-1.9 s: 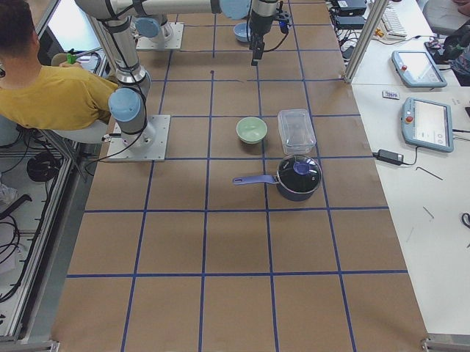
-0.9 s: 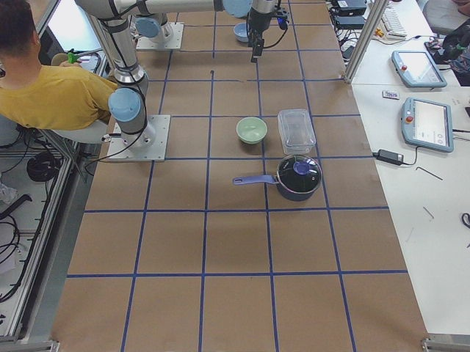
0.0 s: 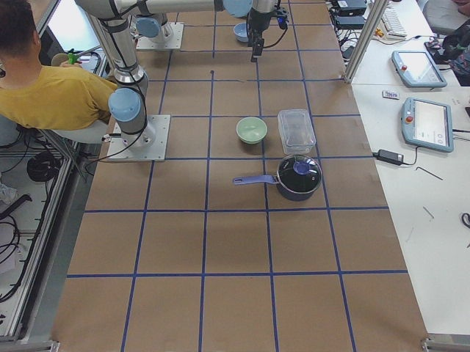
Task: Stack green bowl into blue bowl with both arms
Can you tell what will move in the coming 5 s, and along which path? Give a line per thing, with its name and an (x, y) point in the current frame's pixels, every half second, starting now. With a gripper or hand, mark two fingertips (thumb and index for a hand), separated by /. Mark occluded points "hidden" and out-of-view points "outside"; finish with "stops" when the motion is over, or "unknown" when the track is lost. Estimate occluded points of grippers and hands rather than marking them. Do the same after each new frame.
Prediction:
blue bowl: (245, 32) (245, 32) (245, 32) (245, 32) (245, 32) (246, 32) (250, 36) (256, 43) (260, 54) (264, 65) (268, 75)
robot's left gripper: outside outside outside (246, 2)/(248, 11) (246, 18)/(247, 25) (246, 25)/(246, 27) (249, 22)/(249, 22) (254, 36)/(254, 36) (263, 51)/(263, 52) (265, 63)/(265, 63) (264, 66)/(265, 66)

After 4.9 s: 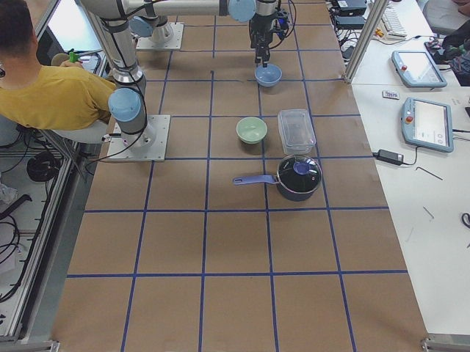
person's hand: (70, 61)/(62, 64) (70, 61)/(62, 64) (70, 61)/(62, 64) (72, 62)/(64, 64) (72, 62)/(65, 64) (72, 62)/(65, 64) (72, 61)/(65, 64) (76, 60)/(70, 61) (83, 58)/(78, 57) (88, 57)/(82, 57) (90, 55)/(84, 57)
robot's left gripper: (264, 66)/(264, 67) (267, 49)/(269, 55) (261, 12)/(261, 22) outside outside stops
robot's right gripper: (253, 49)/(257, 63) (253, 49)/(257, 63) (253, 49)/(257, 63) (254, 49)/(258, 63) (257, 47)/(261, 60) (265, 56)/(268, 69) (261, 87)/(263, 101) (255, 103)/(256, 116) (249, 113)/(250, 125) (249, 120)/(249, 124) (255, 116)/(255, 117)

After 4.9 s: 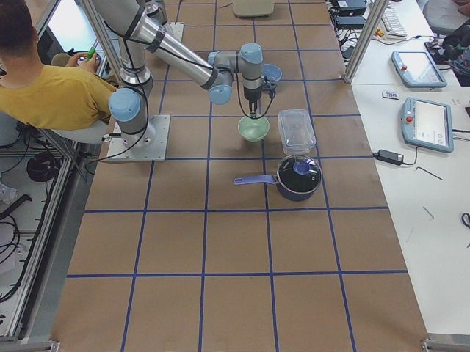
green bowl: (253, 128) (260, 100) (265, 82) (269, 67) stops
person's hand: (92, 56)/(86, 58) (78, 46)/(73, 50) (71, 40)/(66, 45) (67, 36)/(61, 40) (67, 35)/(61, 39) (66, 35)/(60, 39) (66, 38)/(61, 44) (67, 43)/(62, 51) (63, 47)/(60, 55) (38, 40)/(38, 49) (8, 34)/(10, 46)
robot's right gripper: (254, 118)/(254, 118) (262, 91)/(262, 92) (271, 63)/(271, 63) (271, 59)/(271, 60) (271, 61)/(271, 62) (269, 59)/(269, 60) (274, 54)/(271, 62) (279, 50)/(277, 61) (268, 48)/(268, 61) (247, 54)/(249, 67) (247, 57)/(247, 70)

